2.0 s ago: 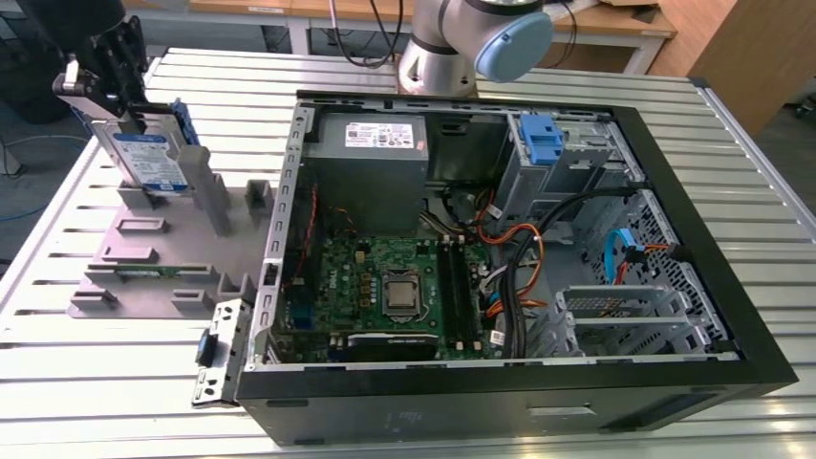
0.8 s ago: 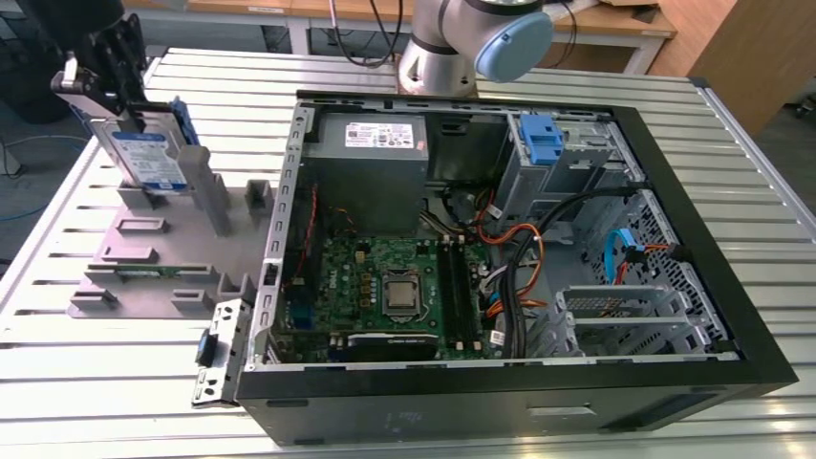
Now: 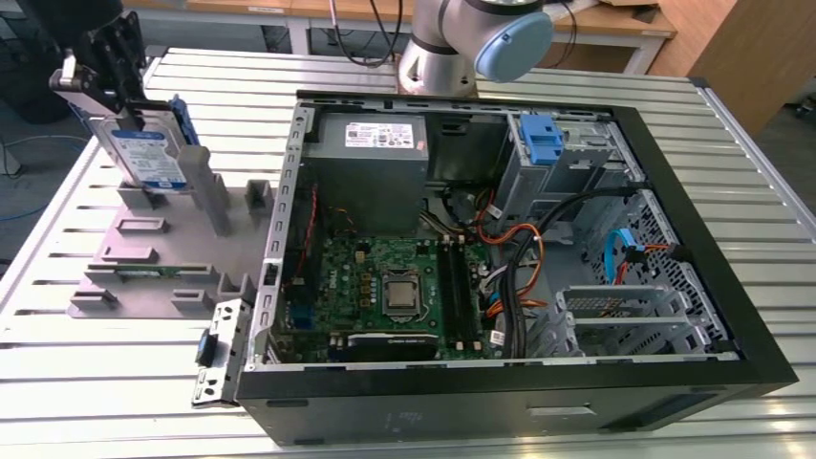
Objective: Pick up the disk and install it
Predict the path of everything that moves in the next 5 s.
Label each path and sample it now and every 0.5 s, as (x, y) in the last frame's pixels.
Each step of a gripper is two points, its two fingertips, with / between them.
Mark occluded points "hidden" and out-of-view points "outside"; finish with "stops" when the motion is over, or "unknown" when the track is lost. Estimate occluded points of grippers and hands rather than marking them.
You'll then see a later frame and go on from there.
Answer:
hard disk in blue caddy: (149, 154) (149, 153) (148, 152) (148, 152) (147, 151) (146, 148) (143, 143) (140, 136) stops
gripper: (135, 116)/(127, 131) (135, 115)/(127, 129) (134, 113)/(126, 128) (134, 113)/(126, 128) (134, 113)/(126, 128) (133, 111)/(125, 125) (129, 103)/(121, 118) (125, 95)/(116, 110) stops

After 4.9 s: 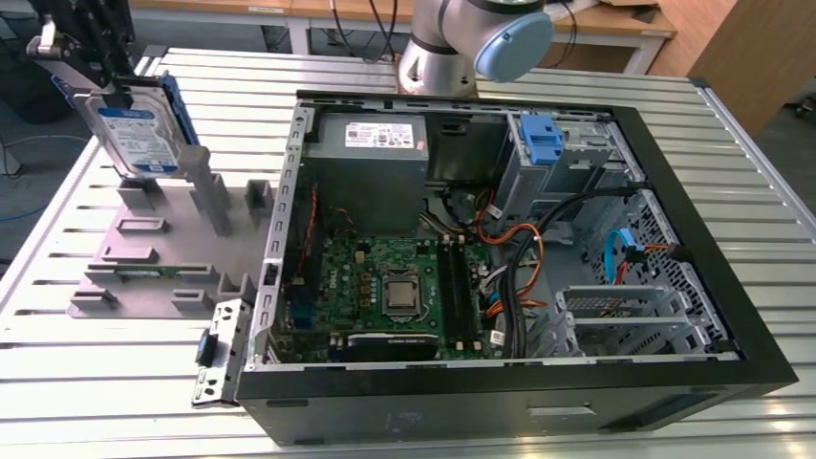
hard disk in blue caddy: (139, 135) (135, 127) (131, 119) (126, 110) (123, 105) (122, 102) (121, 101) (120, 98) (119, 96) stops
gripper: (124, 93)/(115, 108) (120, 86)/(111, 101) (114, 75)/(105, 90) (109, 64)/(99, 79) (104, 56)/(94, 71) (104, 56)/(94, 71) (103, 53)/(93, 68) (103, 53)/(93, 68) (102, 52)/(92, 67) (99, 45)/(88, 60) (98, 43)/(87, 58)

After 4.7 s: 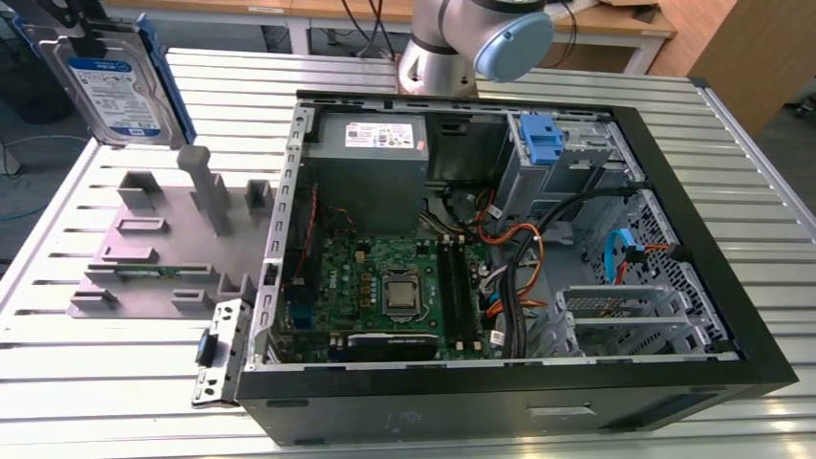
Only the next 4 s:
hard disk in blue caddy: (117, 92) (117, 92) (115, 88) (110, 78) (101, 63) (92, 46) (85, 30) (78, 16) (73, 6)
gripper: (98, 43)/(87, 58) (98, 43)/(87, 58) (96, 40)/(86, 55) (90, 28)/(78, 42) (80, 9)/(68, 24) outside/(55, 2) outside outside outside

